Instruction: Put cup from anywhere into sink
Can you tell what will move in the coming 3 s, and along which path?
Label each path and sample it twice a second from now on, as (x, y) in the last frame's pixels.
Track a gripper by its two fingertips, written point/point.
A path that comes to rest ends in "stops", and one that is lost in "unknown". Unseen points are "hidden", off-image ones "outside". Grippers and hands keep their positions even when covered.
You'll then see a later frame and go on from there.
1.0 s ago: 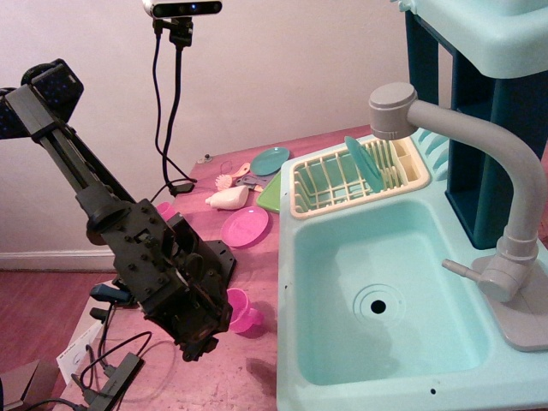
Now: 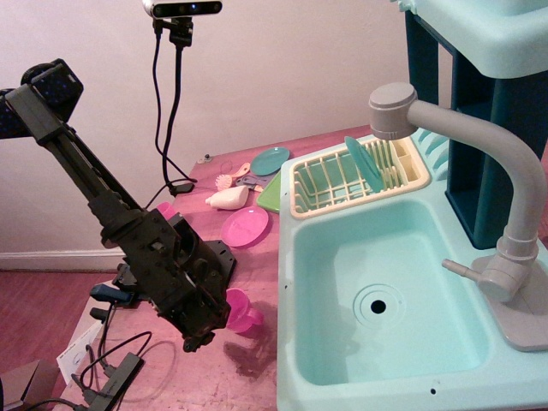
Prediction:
pink cup: (240, 311) (240, 311) (242, 314) (240, 289) (231, 225) (316, 209) (371, 242)
black robot gripper: (216, 322)/(223, 286) (232, 332)/(236, 304) (240, 327)/(242, 317) (236, 302)/(238, 293) (225, 239)/(228, 229) (307, 222)/(311, 213) (363, 255)/(366, 246)

